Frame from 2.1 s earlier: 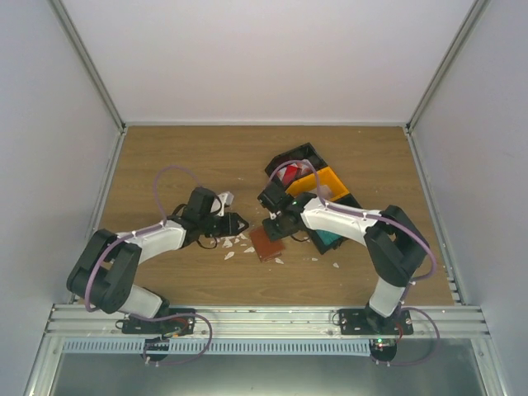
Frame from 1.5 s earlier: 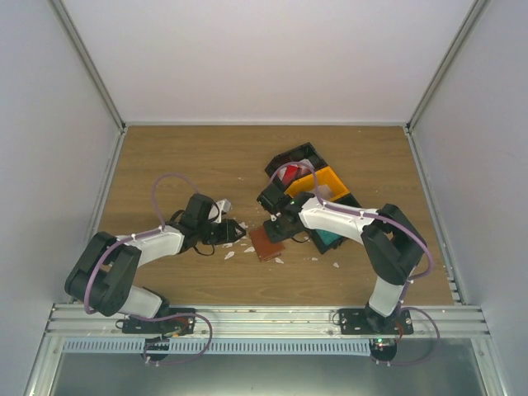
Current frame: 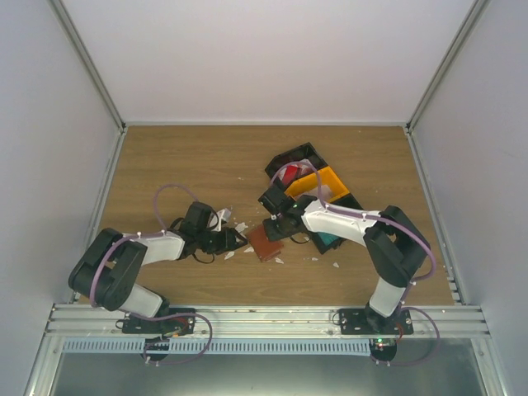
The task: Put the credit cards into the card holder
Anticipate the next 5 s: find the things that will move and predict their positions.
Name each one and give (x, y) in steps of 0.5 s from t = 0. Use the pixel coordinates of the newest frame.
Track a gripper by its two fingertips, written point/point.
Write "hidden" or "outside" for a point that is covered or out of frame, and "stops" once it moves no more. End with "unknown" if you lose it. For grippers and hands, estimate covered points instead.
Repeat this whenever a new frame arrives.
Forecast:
robot's left gripper: (238, 244)/(247, 242) (243, 245)/(248, 243) (244, 245)/(249, 243) (244, 244)/(249, 242) (244, 244)/(249, 242) (244, 244)/(249, 242) (245, 243)/(249, 241) stops
robot's right gripper: (274, 232)/(274, 231) (266, 230)/(267, 230) (263, 233)/(263, 233) (266, 233)/(267, 232) (263, 234)/(264, 233) (261, 235)/(262, 235) (262, 236)/(262, 236) (263, 241)/(263, 241) (263, 242)/(263, 242) stops

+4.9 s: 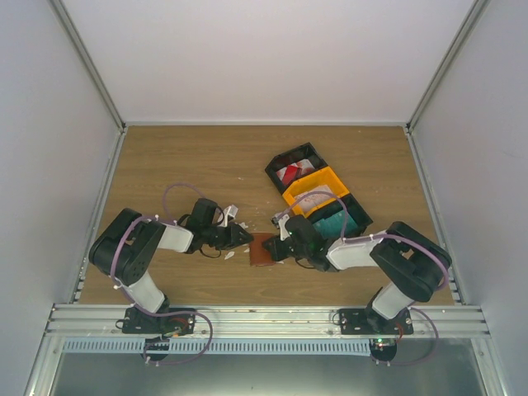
robot's left gripper: (248, 240)/(253, 239) (248, 240)/(252, 239) (250, 240)/(253, 238) (247, 241)/(252, 239) (243, 261)/(249, 259) (246, 263)/(249, 262) (246, 260)/(251, 258) (241, 255)/(251, 253) (232, 244)/(252, 243) (218, 221)/(242, 222) (191, 199)/(218, 207)
robot's right gripper: (264, 246)/(265, 246) (263, 247)/(263, 247) (264, 250)/(264, 250) (260, 251)/(260, 251) (260, 252)/(260, 252) (257, 252)/(257, 252) (259, 243)/(262, 242) (264, 238)/(278, 235) (270, 264)/(280, 262) (266, 257)/(273, 256) (301, 215)/(330, 214)

